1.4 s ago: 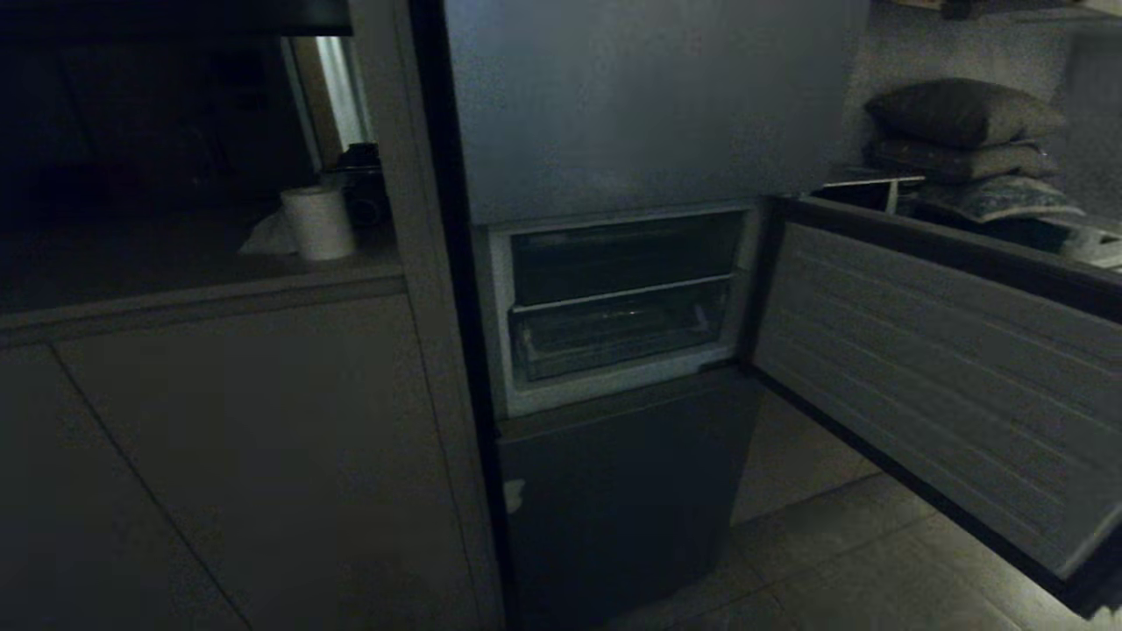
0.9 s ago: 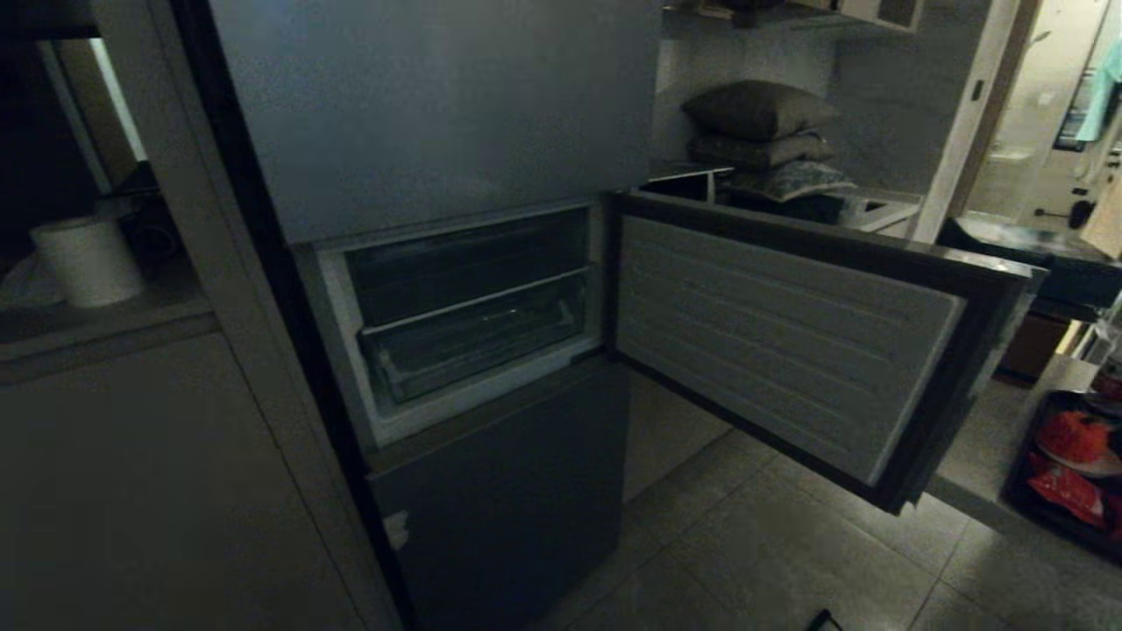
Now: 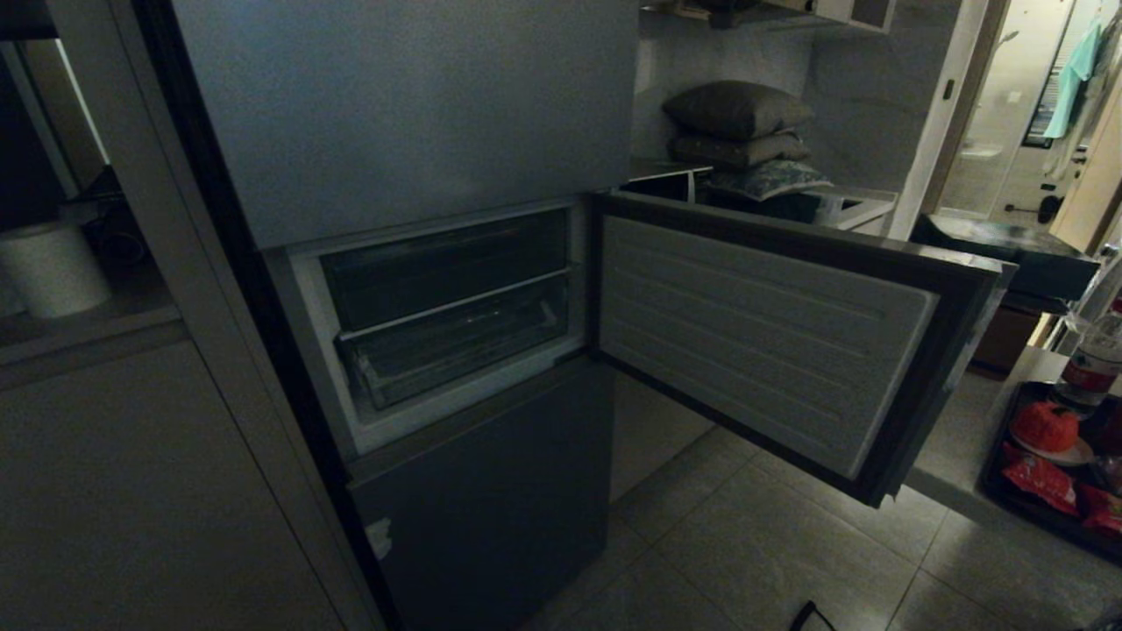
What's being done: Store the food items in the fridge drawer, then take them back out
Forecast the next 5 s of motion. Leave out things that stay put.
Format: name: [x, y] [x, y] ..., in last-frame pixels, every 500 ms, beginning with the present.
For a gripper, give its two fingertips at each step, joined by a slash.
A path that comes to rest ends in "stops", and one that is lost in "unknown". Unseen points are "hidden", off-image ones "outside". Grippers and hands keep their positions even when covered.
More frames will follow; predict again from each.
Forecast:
gray fridge compartment door: [773, 333] [773, 333] [773, 333] [773, 333] [770, 336] [734, 346] [677, 359] [618, 366] [559, 368] [513, 355] [472, 337]
robot's right gripper: outside outside [1099, 304]/[1101, 306] [1022, 290]/[1023, 292] [951, 299]/[951, 300] [961, 307]/[961, 308] [1007, 314]/[1007, 315] [796, 333]/[798, 333] [622, 309]/[623, 309] [483, 353]/[485, 353] [460, 333]/[461, 332]

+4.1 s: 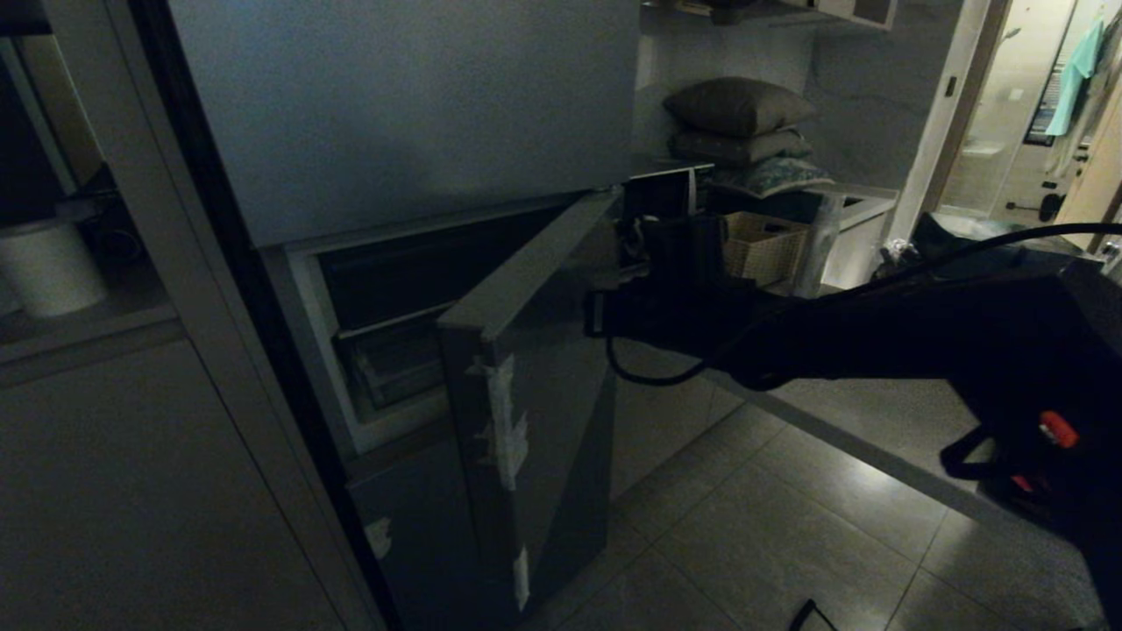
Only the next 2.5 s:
gray fridge compartment door: [543, 368] [502, 350] [466, 334] stops
robot's right gripper: [578, 301]/[579, 301] [472, 351]/[473, 350] [458, 324]/[459, 323] [469, 339]/[471, 338] [710, 229]/[712, 228] outside

